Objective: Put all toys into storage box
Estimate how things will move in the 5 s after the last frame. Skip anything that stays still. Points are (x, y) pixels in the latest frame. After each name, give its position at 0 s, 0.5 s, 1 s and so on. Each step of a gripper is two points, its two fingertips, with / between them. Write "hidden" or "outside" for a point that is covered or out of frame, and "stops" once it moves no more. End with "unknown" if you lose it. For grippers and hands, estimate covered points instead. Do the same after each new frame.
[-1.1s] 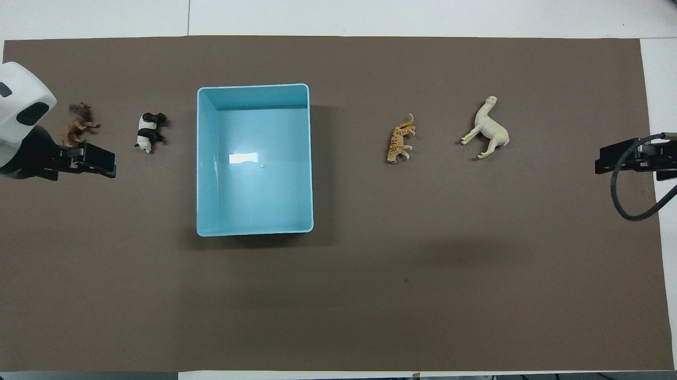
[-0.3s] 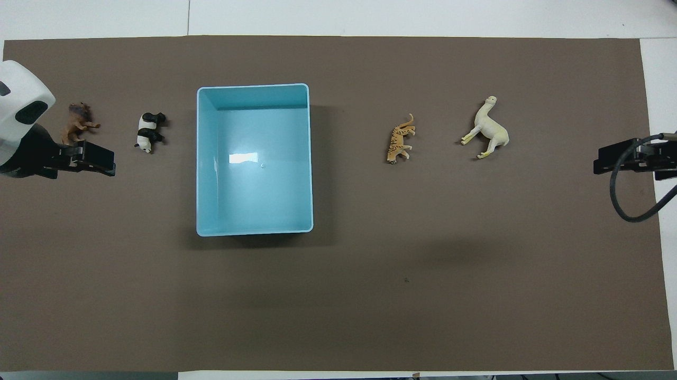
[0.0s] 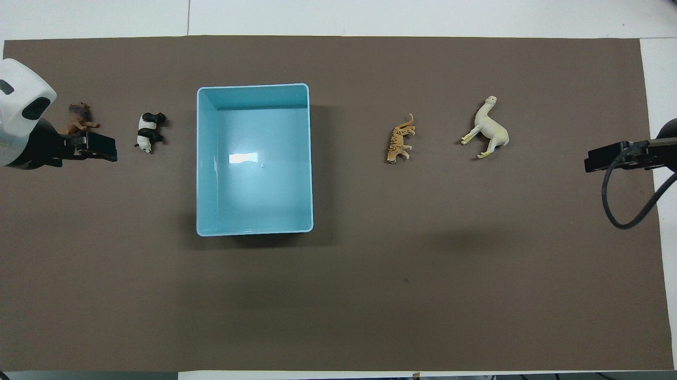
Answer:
black and white toy panda: (149, 131) (149, 131) (149, 131) (149, 131) (162, 129) (194, 126) (254, 174) (269, 188) (269, 188) hidden hidden
cream toy llama: (488, 129) (488, 129) (488, 129) (488, 129) (488, 129) (488, 129) (495, 116) (469, 119) hidden hidden hidden
robot's left gripper: (109, 152)/(57, 157) (135, 125)/(93, 130) (157, 121)/(121, 125) (157, 124)/(130, 127) (147, 122)/(131, 125) (185, 113)/(167, 119) (256, 156)/(228, 167) (146, 122)/(102, 131) (79, 109)/(35, 112) (84, 101)/(45, 105) (83, 105)/(55, 108)
robot's right gripper: (640, 162)/(586, 165) (555, 128)/(514, 142) (521, 116)/(485, 132) (504, 118)/(470, 133) (512, 122)/(479, 139) (503, 126)/(477, 140) (498, 124)/(483, 131) (488, 115)/(469, 120) (340, 149)/(319, 153) (277, 157)/(260, 161) (304, 151)/(263, 158)

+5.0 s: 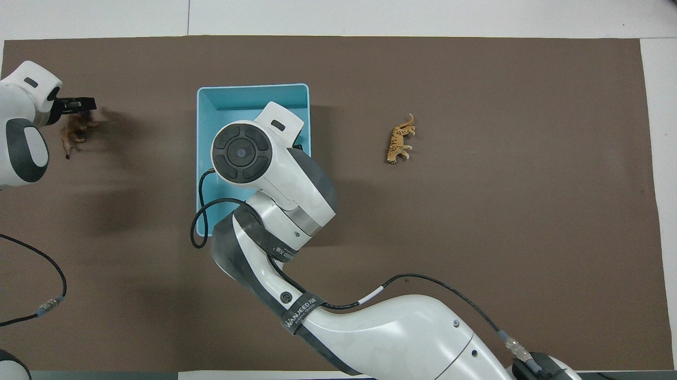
brown toy lion: (77, 125) (78, 126) (96, 112) (216, 140) (237, 155) stops
orange toy tiger: (400, 140) hidden hidden hidden hidden hidden hidden (260, 160) hidden (240, 194) (240, 194)
robot's left gripper: (83, 106)/(55, 109) (84, 107)/(67, 110) (133, 97)/(115, 105) (234, 133)/(217, 145) (181, 119)/(138, 145) (127, 175)/(71, 189) (125, 187)/(69, 195) (123, 188)/(69, 194) (123, 183)/(68, 189) stops
robot's right gripper: (310, 149)/(268, 155) (391, 115)/(347, 112) (414, 121)/(376, 109) (410, 134)/(377, 121) (406, 144)/(374, 131) (396, 138)/(384, 134) (375, 128)/(361, 124) (257, 150)/(240, 147) (281, 166)/(242, 154) (473, 72)/(416, 64) (590, 89)/(535, 86)

